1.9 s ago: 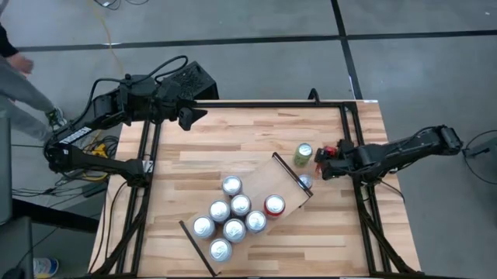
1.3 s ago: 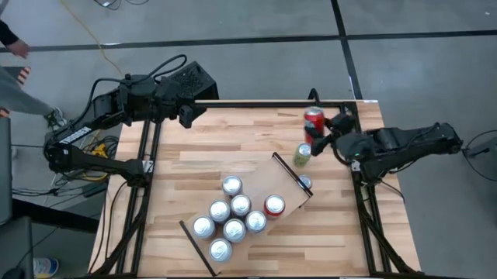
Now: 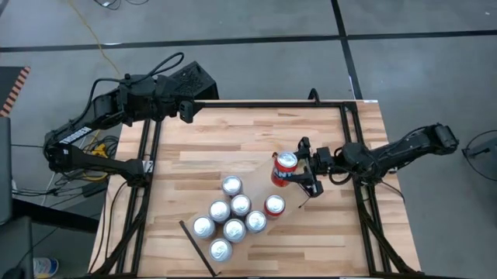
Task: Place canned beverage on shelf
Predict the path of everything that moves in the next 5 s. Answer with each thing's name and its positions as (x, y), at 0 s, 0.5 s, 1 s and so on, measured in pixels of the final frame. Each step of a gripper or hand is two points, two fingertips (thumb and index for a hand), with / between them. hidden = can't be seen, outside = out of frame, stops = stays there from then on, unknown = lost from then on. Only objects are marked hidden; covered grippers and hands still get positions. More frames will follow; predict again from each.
red Fanta can: (284, 170) (276, 174) (268, 172) (259, 178) (259, 179) (259, 179) (259, 180) (260, 181) stops
robot's right gripper: (284, 174)/(281, 159) (278, 176)/(272, 163) (270, 176)/(262, 164) (262, 181)/(253, 170) (261, 183)/(251, 171) (261, 184)/(251, 171) (262, 185)/(251, 171) (262, 188)/(252, 174) (266, 189)/(255, 175) stops

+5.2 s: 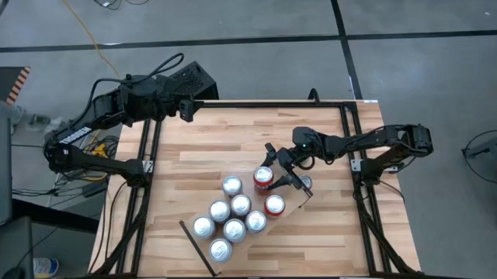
human hand: outside outside (39, 60)/(34, 67) outside outside outside (88, 59)/(92, 66) (46, 60)/(46, 68) (20, 58)/(20, 66) outside outside

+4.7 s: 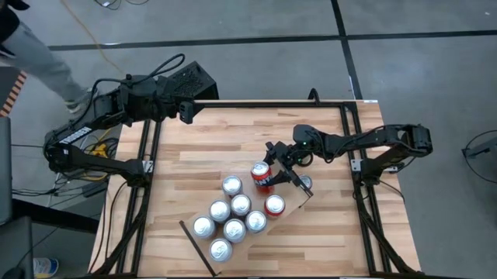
red Fanta can: (263, 179) (263, 176) (262, 176) (261, 176) (261, 176) (261, 173) (263, 171) (265, 167) (265, 168) (265, 170) (266, 173)
robot's right gripper: (265, 183)/(257, 171) (265, 182)/(256, 169) (264, 182)/(255, 168) (264, 183)/(255, 168) (263, 183)/(255, 169) (262, 180)/(254, 166) (260, 179)/(252, 161) (260, 176)/(252, 158) (260, 177)/(253, 160) (260, 179)/(253, 164) (263, 181)/(253, 165)

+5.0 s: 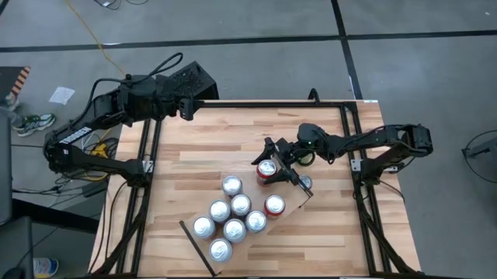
red Fanta can: (266, 173) (266, 173) (266, 174) (266, 174) (266, 174) (266, 175) (264, 177) (264, 178) (263, 179) (264, 182) (264, 184)
human hand: outside outside outside (16, 73)/(15, 79) (9, 47)/(7, 53) outside outside outside outside outside outside
robot's left gripper: (192, 97)/(204, 101) (193, 97)/(204, 100) (196, 101)/(207, 108) (198, 109)/(210, 121) (214, 121)/(224, 134) (214, 121)/(224, 132) stops
robot's right gripper: (263, 181)/(253, 165) (264, 178)/(250, 161) (282, 151)/(267, 131) (310, 129)/(303, 111) (313, 145)/(310, 130) (285, 152)/(282, 137) (272, 168)/(267, 154) (268, 158)/(265, 145) (261, 164)/(258, 155) (260, 168)/(257, 162) (271, 161)/(269, 156)

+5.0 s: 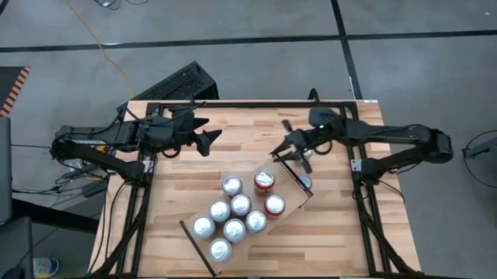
robot's right gripper: (271, 161)/(269, 156) (282, 170)/(280, 166) (274, 177)/(273, 173) (269, 164)/(268, 160) (278, 185)/(277, 181) (274, 174)/(273, 171) (281, 187)/(280, 183) (275, 180)/(274, 177) (269, 162)/(269, 158) (259, 168)/(257, 165) (254, 173)/(254, 172)

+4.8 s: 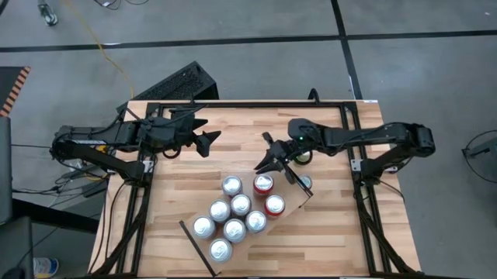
red soda can: (274, 208) (274, 208) (274, 208) (274, 208) (274, 208) (274, 208) (274, 207) (271, 204) (268, 199) stops
robot's right gripper: (256, 172)/(254, 170) (257, 175)/(257, 175) (277, 169)/(276, 169) (275, 191)/(275, 191) (269, 181)/(269, 181) (293, 185)/(293, 185) (294, 214)/(294, 214) (280, 218)/(280, 218) (276, 209)/(276, 209) (283, 208)/(283, 208) (284, 171)/(284, 165)

